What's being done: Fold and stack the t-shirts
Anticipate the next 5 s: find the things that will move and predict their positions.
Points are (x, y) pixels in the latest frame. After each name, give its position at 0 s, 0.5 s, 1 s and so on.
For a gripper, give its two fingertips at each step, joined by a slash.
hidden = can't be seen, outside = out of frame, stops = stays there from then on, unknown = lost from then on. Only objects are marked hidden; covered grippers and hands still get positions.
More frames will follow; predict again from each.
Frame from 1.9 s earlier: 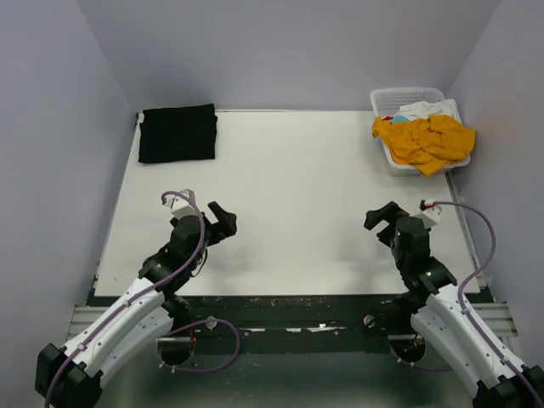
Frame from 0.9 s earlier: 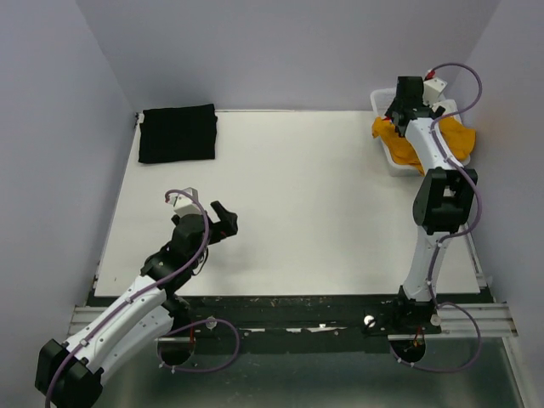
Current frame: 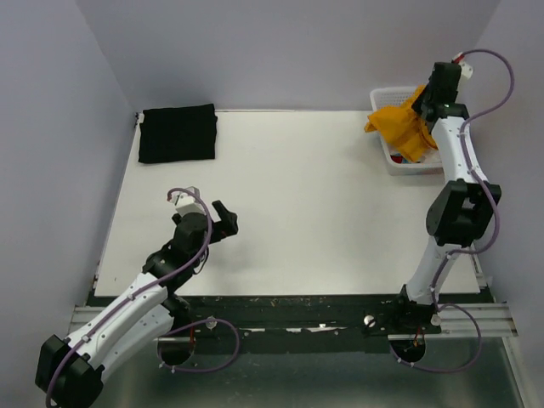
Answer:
orange t-shirt: (405, 127) (335, 166) (296, 209) (298, 219) (298, 219) (299, 211) (301, 200) (302, 197) (308, 199) (298, 196) (284, 178)
robot's left gripper: (207, 222)/(234, 214) (209, 219)/(234, 211) (197, 232)/(221, 219) (214, 240)/(240, 230) (201, 237)/(225, 223) (209, 224)/(233, 210) (244, 180)/(265, 167) (256, 177)/(274, 163) (275, 177)/(275, 176) (263, 162)/(263, 162) (206, 132)/(207, 132)
robot's right gripper: (419, 103)/(420, 104) (339, 71)/(340, 71) (343, 176)/(370, 183) (299, 233)/(325, 231) (272, 276)/(291, 267) (321, 236)/(322, 236) (377, 215)/(377, 215) (381, 211)/(382, 211) (382, 209)/(382, 209) (384, 202)/(385, 203) (404, 132)/(404, 132)

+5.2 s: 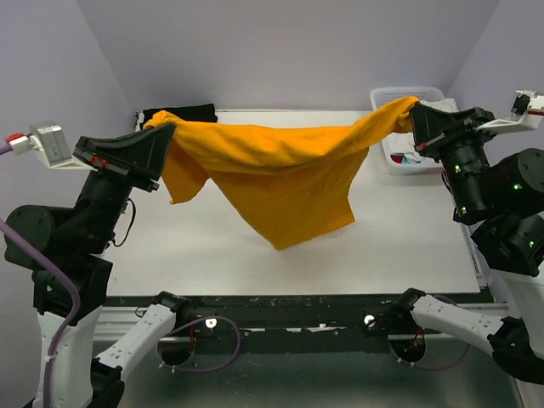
orange t-shirt: (279, 170) (259, 170) (272, 83) (293, 190) (303, 206) (305, 209) (300, 212) (292, 222) stops
robot's left gripper: (169, 118)/(169, 119) (189, 48)/(189, 48) (186, 53)/(186, 53) (213, 234)/(235, 222) (222, 213)/(246, 202) (247, 238)/(271, 228) (249, 205)/(271, 192) (264, 177)/(285, 165) (247, 202)/(270, 190) (254, 203)/(276, 190) (253, 186)/(274, 172)
robot's right gripper: (411, 102)/(412, 102) (365, 71)/(366, 71) (392, 61)/(392, 61) (370, 203)/(394, 212) (354, 208)/(383, 218) (327, 208)/(352, 217) (298, 245)/(321, 248) (252, 264)/(275, 259) (304, 193)/(331, 200) (317, 182)/(341, 192) (332, 207)/(355, 221)

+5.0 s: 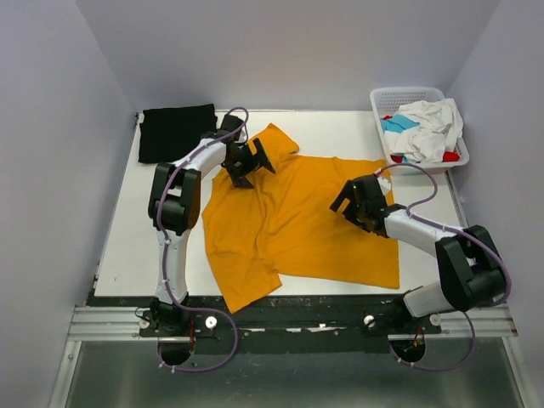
orange t-shirt: (292, 218) (292, 217) (292, 213) (292, 212) (292, 212) (292, 212) (292, 212) (293, 211) stops
robot's left gripper: (253, 186)/(274, 172) (247, 192)/(266, 175) (245, 182)/(260, 162) (239, 157)/(255, 138) (234, 216)/(262, 207) (219, 306)/(247, 302) (239, 311)/(254, 310) (240, 311)/(240, 311) (251, 284)/(251, 284) (252, 281)/(252, 281) (244, 284)/(245, 284)
robot's right gripper: (332, 206)/(355, 221) (340, 210)/(363, 225) (334, 186)/(357, 201) (334, 187)/(358, 200) (354, 183)/(377, 199) (357, 186)/(381, 203) (361, 189)/(385, 206) (372, 201)/(396, 219) (391, 234)/(406, 260) (393, 246)/(399, 260) (398, 248)/(398, 249)

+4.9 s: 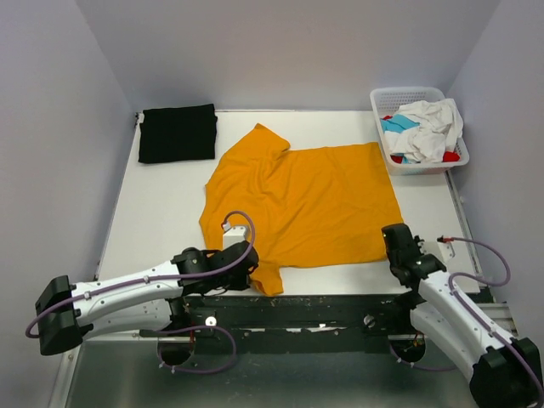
orange t-shirt: (294, 207) (296, 209) (295, 209) (296, 198) (294, 190) (295, 188) (295, 188) (295, 188) (295, 207) (297, 230) (293, 233)
robot's left gripper: (248, 281)/(249, 281) (240, 295)/(240, 295) (246, 279)/(247, 279) (245, 215)/(245, 214) (239, 181)/(240, 181) (243, 171)/(243, 171) (225, 169)/(252, 162) (241, 209)/(264, 198) (240, 240)/(262, 229) (235, 262)/(258, 251) (227, 248)/(252, 237)
robot's right gripper: (397, 249)/(397, 250) (403, 243)/(403, 244) (399, 247)/(399, 247) (385, 216)/(386, 216) (385, 199)/(386, 200) (394, 194)/(395, 195) (386, 179)/(405, 200) (334, 197)/(357, 209) (344, 214)/(367, 229) (354, 237)/(376, 254) (368, 212)/(391, 231)

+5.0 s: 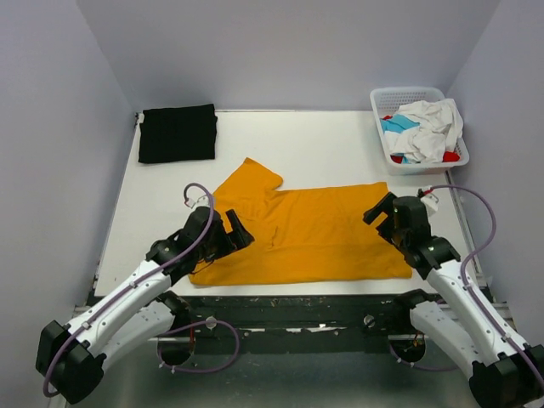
robot's left gripper: (227, 248)/(252, 238) (226, 198)/(251, 187) (234, 152)/(253, 139) (244, 147)/(258, 130) (249, 162)/(268, 147) (245, 171)/(264, 155) (245, 182)/(264, 167) (248, 183)/(255, 180) (251, 185)/(253, 185) (250, 183)/(251, 183) (249, 182)/(250, 182)
robot's right gripper: (368, 213)/(391, 231) (373, 199)/(396, 217) (366, 198)/(391, 213) (365, 198)/(390, 213) (369, 196)/(393, 212) (364, 202)/(388, 216) (356, 201)/(380, 214) (355, 199)/(379, 212) (359, 198)/(383, 212) (360, 188)/(386, 202) (357, 177)/(379, 188)

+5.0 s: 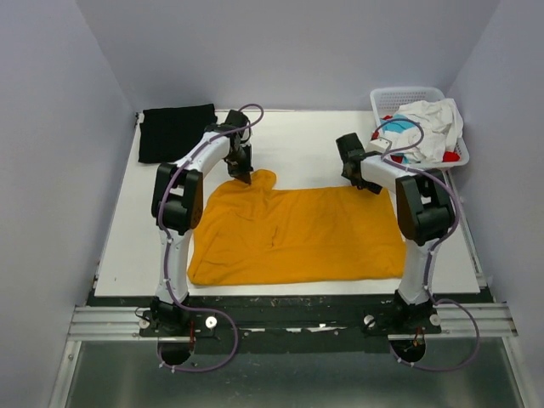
robot's left gripper: (249, 182)/(250, 182) (246, 180)/(246, 180) (243, 178)/(243, 178) (244, 163)/(244, 163) (244, 180)/(245, 180) (241, 198)/(242, 198) (234, 207)/(234, 207) (233, 210)/(233, 210) (218, 239)/(241, 237) (222, 199)/(250, 193) (242, 209)/(268, 204)
robot's right gripper: (357, 176)/(379, 188) (365, 181)/(382, 190) (378, 187)/(381, 189) (374, 181)/(375, 181) (375, 188)/(376, 188) (376, 198)/(376, 199) (384, 207)/(384, 207) (387, 210)/(387, 210) (379, 219)/(400, 230) (370, 208)/(397, 223) (365, 211)/(392, 224)

